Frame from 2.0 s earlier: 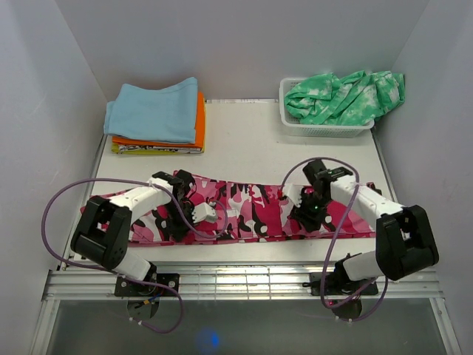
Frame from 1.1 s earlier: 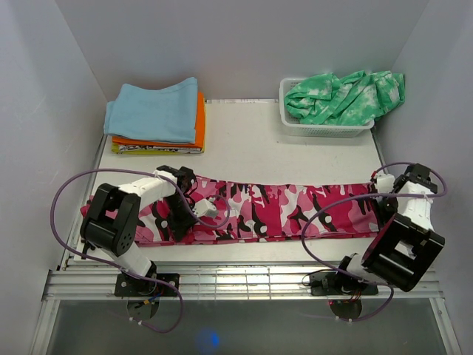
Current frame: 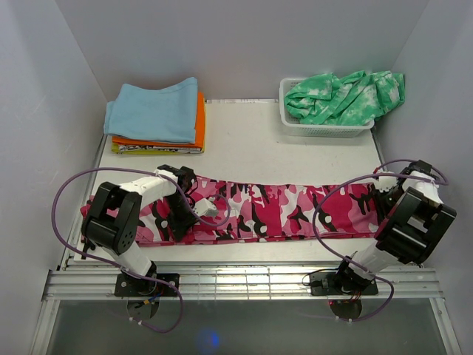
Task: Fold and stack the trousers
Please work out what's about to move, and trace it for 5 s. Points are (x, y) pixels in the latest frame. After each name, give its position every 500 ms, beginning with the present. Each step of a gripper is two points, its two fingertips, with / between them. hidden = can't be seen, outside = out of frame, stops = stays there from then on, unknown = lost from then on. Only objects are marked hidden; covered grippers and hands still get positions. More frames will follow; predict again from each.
pink camouflage trousers: (226, 212) (227, 213) (229, 214) (229, 214) (229, 214) (229, 214) (230, 214) (231, 213) (233, 207) (236, 198) (236, 198)
robot's left gripper: (178, 241)/(178, 241) (178, 241)/(178, 241) (178, 241)/(178, 241) (178, 241)/(178, 241) (179, 242)/(179, 242) (179, 242)/(179, 242) (179, 242)/(179, 242) (188, 201)/(198, 211) (156, 213)/(168, 217) (159, 188)/(173, 189) (109, 203)/(126, 198)
robot's right gripper: (380, 224)/(389, 223) (385, 230)/(385, 230) (388, 237)/(393, 236) (391, 195)/(403, 194) (369, 194)/(379, 194) (375, 194)/(375, 194) (381, 197)/(388, 196) (351, 182)/(370, 174) (333, 217)/(347, 209) (334, 192)/(350, 183) (318, 214)/(331, 201)

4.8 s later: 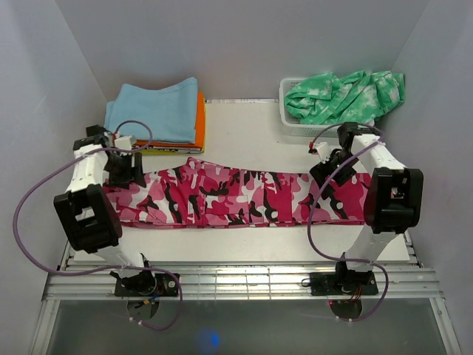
robot's left gripper: (130, 188)/(146, 186) (108, 210)/(124, 205) (102, 222)/(116, 216) (107, 221)/(111, 219) (100, 219)/(100, 219) (89, 220)/(104, 215) (141, 158)/(156, 163) (176, 160)/(185, 162) (165, 167)/(174, 169) (166, 175)/(175, 175) (162, 185)/(171, 183)
robot's right gripper: (323, 198)/(338, 187) (319, 215)/(332, 203) (322, 217)/(335, 204) (323, 217)/(336, 204) (333, 221)/(346, 206) (324, 218)/(337, 204) (299, 194)/(308, 180) (297, 195)/(305, 182) (212, 155)/(221, 143) (186, 162)/(196, 152) (192, 166)/(194, 163)

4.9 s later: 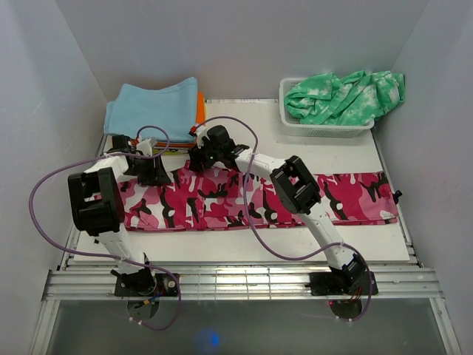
pink camouflage trousers: (236, 200) (235, 199) (230, 199) (224, 200) (220, 200) (220, 200) (220, 200) (235, 199) (221, 200) (210, 201) (206, 202)
robot's left gripper: (163, 183)/(171, 182) (161, 187)/(167, 186) (153, 190)/(163, 187) (134, 192)/(147, 187) (129, 177)/(145, 173) (130, 177)/(146, 173) (130, 177)/(147, 173) (136, 177)/(154, 173) (142, 192)/(159, 188) (145, 202)/(163, 196) (148, 205)/(166, 200)
robot's right gripper: (189, 168)/(197, 161) (195, 162)/(195, 162) (200, 164)/(215, 153) (300, 148)/(319, 138) (364, 186)/(387, 185) (357, 198)/(375, 200) (359, 197)/(359, 197) (387, 188)/(388, 188) (304, 175)/(304, 175) (260, 190)/(260, 190) (241, 194)/(241, 193)

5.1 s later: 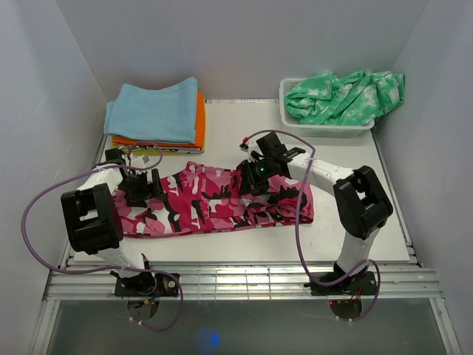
robot's left gripper: (148, 205)/(166, 200) (148, 205)/(167, 200) (148, 205)/(167, 200) (149, 203)/(168, 198) (177, 169)/(192, 173) (220, 181)/(230, 189) (186, 174)/(197, 177) (220, 174)/(228, 187) (243, 182)/(246, 201) (226, 178)/(226, 180) (185, 165)/(194, 180)
robot's right gripper: (240, 193)/(240, 193) (228, 193)/(228, 193) (217, 197)/(217, 197) (203, 198)/(219, 193) (277, 173)/(284, 167) (294, 212)/(297, 208) (295, 215)/(299, 213) (294, 212)/(295, 210) (291, 210)/(293, 208) (290, 217)/(292, 216) (290, 215)/(292, 214)

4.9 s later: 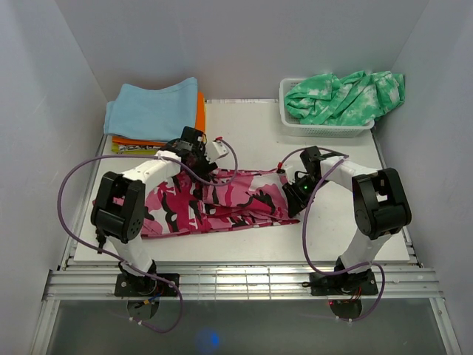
robot's left gripper: (191, 163)/(199, 176) (182, 162)/(192, 177) (188, 197)/(189, 203) (198, 204)/(198, 215) (203, 203)/(202, 215) (200, 210)/(199, 219) (200, 214)/(200, 214) (195, 223)/(194, 229) (193, 181)/(199, 190) (195, 190)/(203, 195) (194, 197)/(203, 200)

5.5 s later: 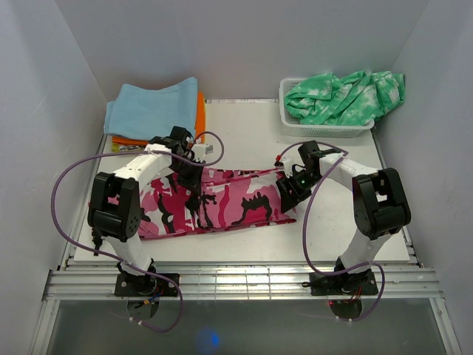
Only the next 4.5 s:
pink camouflage trousers: (194, 203) (194, 202) (194, 202) (194, 202) (222, 200) (250, 198) (250, 198) (250, 198) (250, 196) (251, 194)
robot's left gripper: (200, 194)/(200, 194) (194, 188)/(194, 188) (184, 183)/(201, 188) (155, 156)/(174, 157) (146, 162)/(166, 162) (154, 177)/(171, 177) (154, 175)/(171, 175) (144, 187)/(160, 181) (154, 204)/(165, 200) (164, 203)/(173, 198)
robot's right gripper: (282, 211)/(291, 205) (283, 209)/(295, 201) (290, 200)/(302, 196) (283, 194)/(288, 195) (301, 193)/(301, 193) (341, 196)/(341, 196) (339, 200)/(347, 204) (339, 205)/(339, 205) (348, 180)/(348, 180) (308, 169)/(308, 169)

